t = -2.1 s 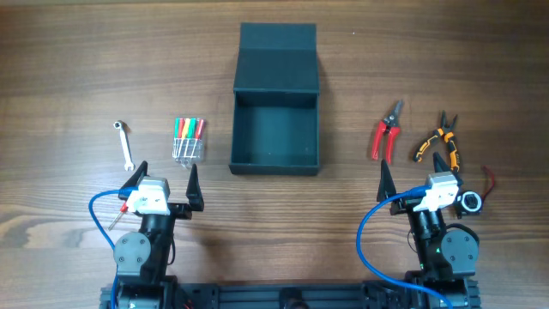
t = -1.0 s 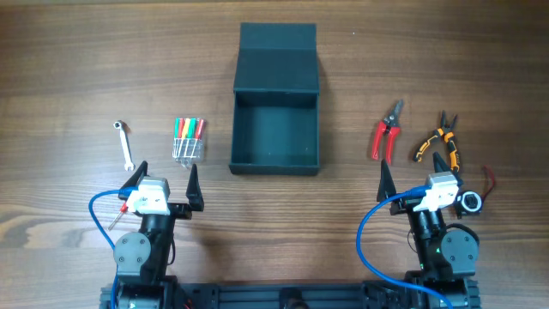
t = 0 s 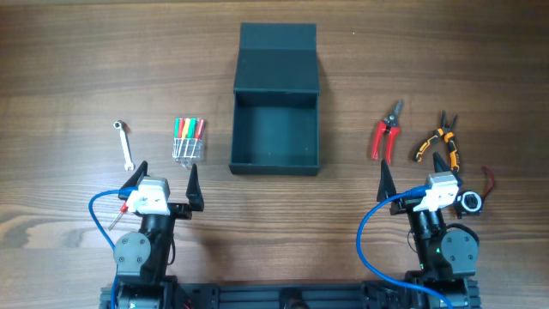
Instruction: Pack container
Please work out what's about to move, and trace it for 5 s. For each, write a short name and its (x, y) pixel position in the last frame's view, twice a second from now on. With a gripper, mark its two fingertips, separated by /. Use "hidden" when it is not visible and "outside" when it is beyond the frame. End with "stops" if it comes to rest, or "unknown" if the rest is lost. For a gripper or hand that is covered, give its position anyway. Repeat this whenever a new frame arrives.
red-handled snips: (387, 133) (387, 133) (387, 133) (387, 133) (387, 133) (387, 133) (387, 133) (387, 133) (383, 132) (379, 131) (375, 130)
robot's left gripper: (147, 163)/(193, 166) (147, 163)/(192, 164) (150, 177)/(193, 169) stops
robot's right gripper: (384, 161)/(431, 154) (378, 165)/(420, 159) (387, 158)/(431, 165) (395, 135)/(443, 149) (372, 109)/(413, 117) (358, 111)/(398, 116) (357, 130)/(395, 134) (354, 128)/(392, 133) (353, 136)/(391, 141) (354, 137)/(387, 142) (357, 137)/(383, 142)

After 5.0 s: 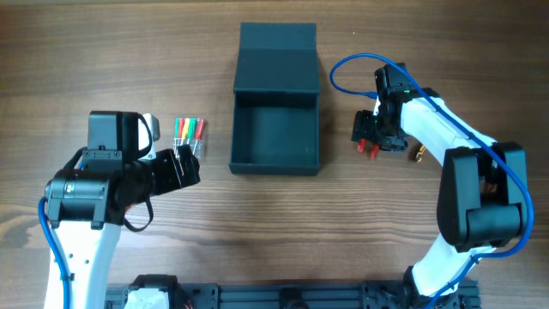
red-handled snips: (375, 130) (373, 128) (373, 128) hidden hidden hidden hidden (274, 130) hidden hidden (278, 142)
robot's right gripper: (357, 137)/(383, 142) (362, 138)/(376, 141) (362, 138)/(376, 141) (366, 141)/(381, 144) (376, 113)/(391, 115) (367, 112)/(383, 112) (315, 109)/(330, 103) (275, 141)/(288, 130) (268, 153)/(279, 142) (273, 149)/(283, 140) (300, 136)/(305, 132)

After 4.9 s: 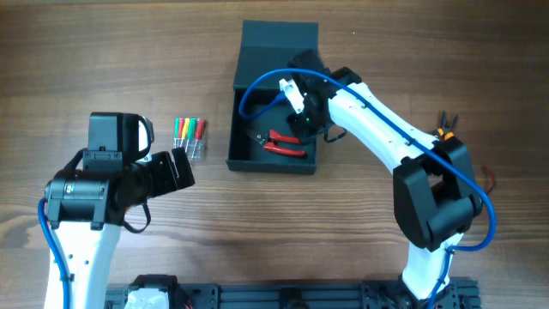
orange and black pliers: (440, 143) (440, 143) (440, 143) (440, 143) (440, 143) (439, 142) (436, 137) (433, 133) (393, 108) (343, 107) (292, 113)
robot's left gripper: (142, 181)/(188, 168) (142, 181)/(188, 168) (142, 184)/(188, 171) (142, 184)/(188, 171) (142, 184)/(188, 171) (142, 184)/(188, 171) (142, 184)/(188, 171) (142, 184)/(188, 170) (142, 182)/(188, 169) (140, 182)/(187, 169) (113, 185)/(158, 163)
robot's right gripper: (303, 132)/(305, 131) (291, 112)/(331, 94) (423, 91)/(463, 119) (414, 119)/(448, 143) (404, 124)/(437, 146) (403, 124)/(433, 146) (419, 133)/(423, 136) (419, 133)/(421, 135) (386, 112)/(389, 112) (312, 137)/(313, 134) (289, 126)/(291, 123)

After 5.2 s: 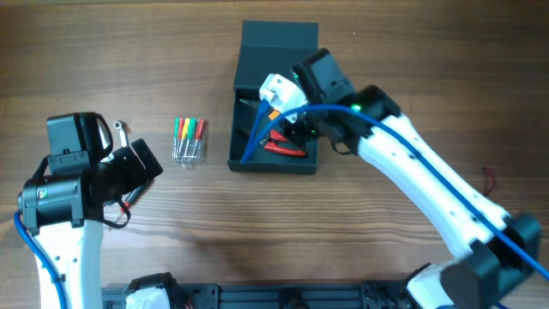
orange and black pliers: (272, 115) (274, 127) (275, 137) stops
robot's right gripper: (283, 125)/(285, 122) (273, 140)/(274, 138) (271, 155)/(278, 138) (267, 122)/(286, 103) (443, 88)/(485, 120) (465, 151)/(486, 191) (452, 161)/(472, 199) (454, 167)/(474, 204) (449, 178)/(468, 215) (464, 183)/(479, 222) (455, 186)/(469, 222)

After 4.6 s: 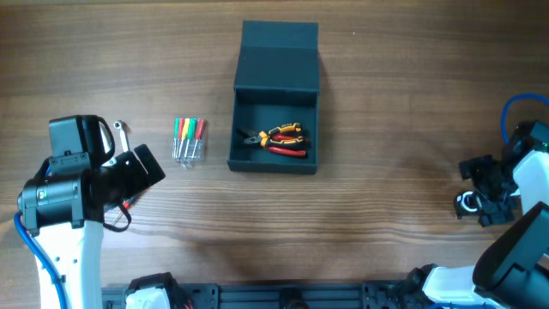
black and white tape measure: (470, 202) (470, 202) (469, 201) hidden hidden (321, 109) hidden hidden hidden (258, 117) (258, 117)
robot's right gripper: (465, 181)/(479, 220) (457, 188)/(469, 219) (459, 193)/(466, 212) (451, 186)/(461, 204) (406, 100)/(427, 106) (297, 120)/(314, 102) (266, 130)/(278, 113) (252, 115)/(263, 97) (256, 131)/(266, 115) (256, 142)/(276, 111) (315, 63)/(362, 40)

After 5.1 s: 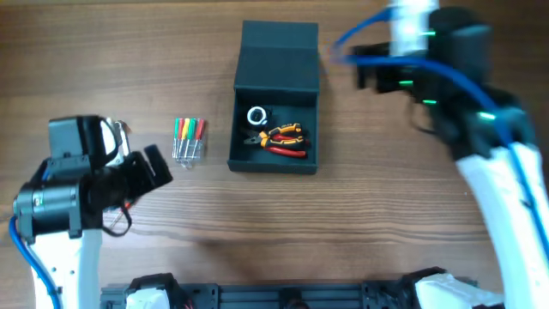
multicolored screwdriver set in clear pack: (189, 140) (189, 140) (189, 140) (189, 140) (190, 140) (192, 140) (193, 141) (191, 142) (190, 114) (279, 101) (276, 113)
robot's left gripper: (120, 186)/(165, 165) (152, 129)/(195, 117) (157, 115)/(198, 112) (174, 127)/(212, 127) (174, 137)/(212, 136) (176, 141)/(211, 139) (182, 142)/(205, 141) (182, 145)/(205, 143) (179, 110)/(204, 109) (273, 88)/(282, 115) (278, 100)/(280, 123)
robot's right gripper: (360, 49)/(411, 43) (381, 70)/(425, 79) (389, 78)/(429, 91) (390, 71)/(430, 84) (390, 74)/(430, 84) (390, 75)/(430, 86) stops

